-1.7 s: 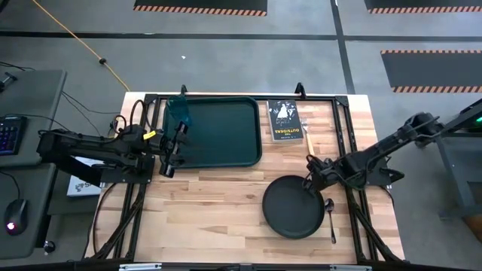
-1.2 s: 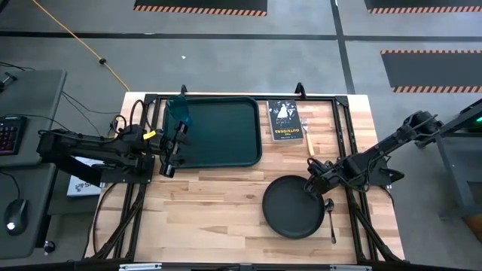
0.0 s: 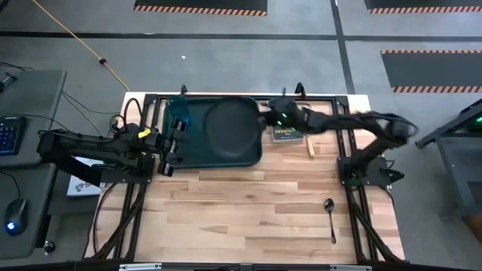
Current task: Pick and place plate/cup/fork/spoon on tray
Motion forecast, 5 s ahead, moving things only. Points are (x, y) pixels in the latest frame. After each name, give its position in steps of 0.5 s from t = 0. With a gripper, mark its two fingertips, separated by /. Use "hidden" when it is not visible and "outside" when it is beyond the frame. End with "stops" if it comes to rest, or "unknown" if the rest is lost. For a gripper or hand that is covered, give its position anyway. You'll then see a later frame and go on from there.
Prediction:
black round plate: (233, 127) (225, 129) (221, 131) stops
fork with wooden handle: (308, 137) (308, 137) (308, 137) (308, 137) (308, 137) (308, 137) (309, 139) (311, 141) hidden hidden (255, 125)
right gripper: (258, 117)/(259, 120) (245, 117)/(247, 120) (239, 118)/(242, 122) (242, 118)/(246, 124) (267, 132)/(272, 140) (293, 145)/(302, 146) (305, 151)/(314, 150) (308, 152)/(314, 152) (306, 155)/(310, 155) (284, 147)/(287, 148) (259, 139)/(263, 139)

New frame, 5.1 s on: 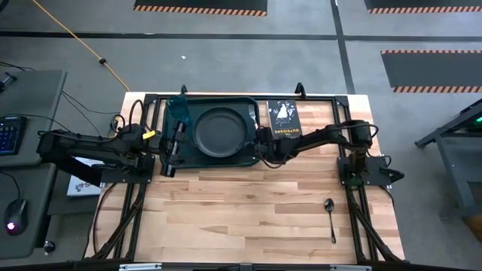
dark metal spoon: (331, 218) (331, 218) (331, 218) (331, 218) (331, 218) (331, 218) (331, 218) (331, 218) hidden hidden (217, 154)
left gripper: (189, 143)/(185, 161) (189, 143)/(185, 161) (189, 142)/(185, 160) (189, 142)/(185, 160) (189, 142)/(185, 160) (189, 142)/(185, 160) (189, 142)/(185, 160) (189, 142)/(185, 160) (189, 142)/(184, 160) (187, 146)/(182, 164) (185, 156)/(180, 172)
right gripper: (254, 137)/(258, 138) (253, 139)/(257, 139) (252, 140)/(256, 140) (261, 145)/(267, 147) (279, 154)/(286, 160) (309, 193)/(318, 195) (327, 217)/(335, 217) (328, 219)/(333, 219) (323, 216)/(327, 217) (291, 198)/(293, 200) (229, 162)/(230, 165)

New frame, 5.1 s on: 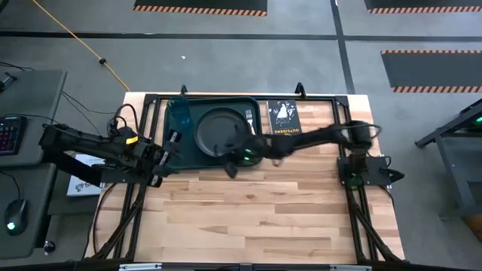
dark metal spoon: (217, 154) (203, 146) (202, 145) (200, 142) (189, 143) stops
left gripper: (185, 158)/(179, 173) (185, 158)/(180, 173) (186, 156)/(180, 171) (186, 156)/(180, 171) (185, 155)/(178, 170) (181, 153)/(173, 169) (181, 153)/(173, 169) (181, 153)/(173, 169) (185, 149)/(179, 164) (189, 145)/(184, 159) (193, 141)/(190, 154)
right gripper: (216, 155)/(217, 158) (202, 145)/(203, 148) (201, 145)/(202, 148) (197, 142)/(198, 145) (187, 143)/(188, 146) (188, 142)/(189, 145) (188, 140)/(189, 146) (188, 139)/(190, 148) (216, 138)/(217, 145) (245, 137)/(245, 143) (273, 136)/(272, 141)

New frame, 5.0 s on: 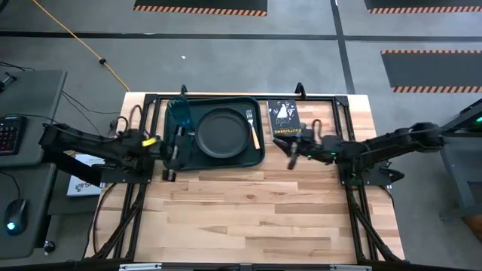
left gripper: (193, 141)/(190, 154) (203, 135)/(203, 138) (200, 136)/(200, 139) (199, 135)/(198, 138) (198, 135)/(197, 137) (198, 135)/(197, 137) (190, 138)/(188, 148) (186, 143)/(183, 158) (188, 147)/(185, 161) stops
right gripper: (273, 136)/(272, 141) (278, 129)/(276, 133) (281, 123)/(277, 129) (281, 123)/(278, 129) (282, 123)/(278, 129) (281, 125)/(277, 131) (286, 127)/(282, 133) (289, 128)/(286, 135) (288, 130)/(286, 136) stops

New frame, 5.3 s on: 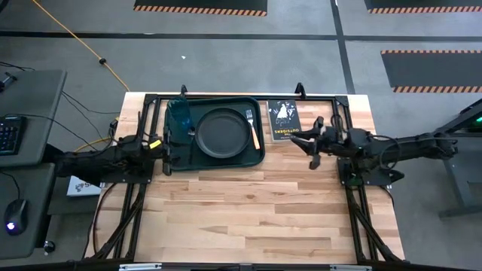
right gripper: (291, 133)/(289, 139) (306, 138)/(306, 144) (305, 144)/(305, 150) stops

